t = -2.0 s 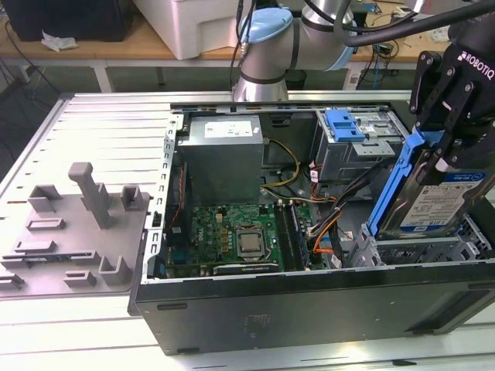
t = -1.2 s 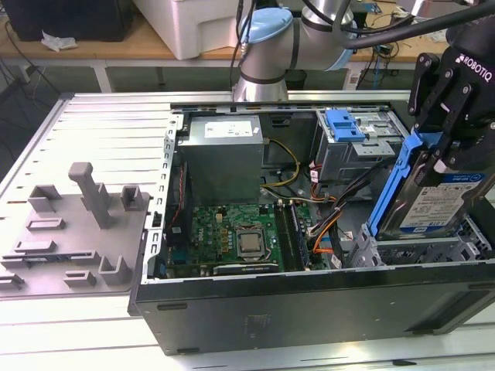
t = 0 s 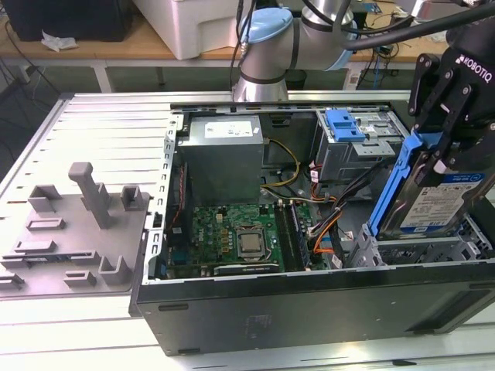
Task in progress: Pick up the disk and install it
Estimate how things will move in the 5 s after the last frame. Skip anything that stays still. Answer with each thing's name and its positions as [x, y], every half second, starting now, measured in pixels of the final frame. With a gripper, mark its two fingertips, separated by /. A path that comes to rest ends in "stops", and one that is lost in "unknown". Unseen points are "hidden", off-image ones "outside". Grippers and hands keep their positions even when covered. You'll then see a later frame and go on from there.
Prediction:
hard disk in blue caddy: [432, 189] [433, 188] [433, 187] [434, 186] [435, 185] [436, 184] [437, 183] stops
gripper: [414, 162]/[426, 180] [414, 161]/[427, 179] [415, 160]/[428, 178] [416, 158]/[428, 176] [417, 157]/[429, 175] [418, 156]/[430, 174] [419, 154]/[432, 172] stops

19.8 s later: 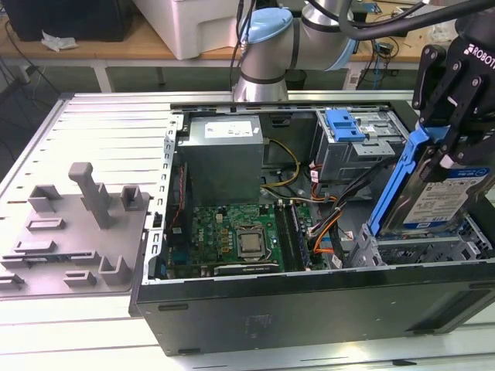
hard disk in blue caddy: [435, 185] [434, 186] [434, 187] [433, 188] [432, 189] [432, 191] [431, 192] [430, 193] [429, 194] [428, 196] [427, 198]
gripper: [418, 157]/[431, 175] [418, 158]/[431, 176] [417, 160]/[430, 178] [416, 161]/[429, 179] [416, 162]/[428, 180] [415, 163]/[428, 181] [414, 164]/[427, 183] [413, 166]/[426, 184] [413, 167]/[425, 185] [412, 169]/[424, 187] [411, 171]/[423, 189]

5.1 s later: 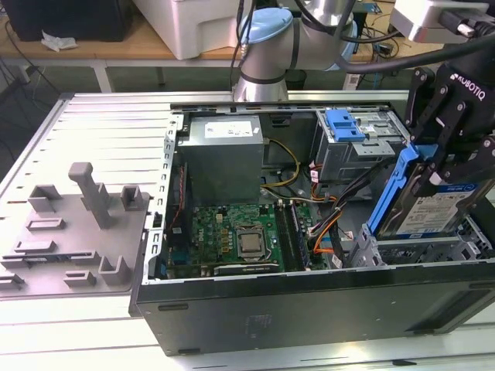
hard disk in blue caddy: [427, 198] [426, 199] [425, 201] [424, 202] [423, 204] [422, 205] [422, 207] [416, 218] [410, 231] [404, 244] [398, 257]
gripper: [410, 171]/[422, 190] [409, 173]/[421, 192] [408, 175]/[420, 193] [408, 177]/[419, 195] [407, 178]/[418, 197] [406, 180]/[417, 198] stops

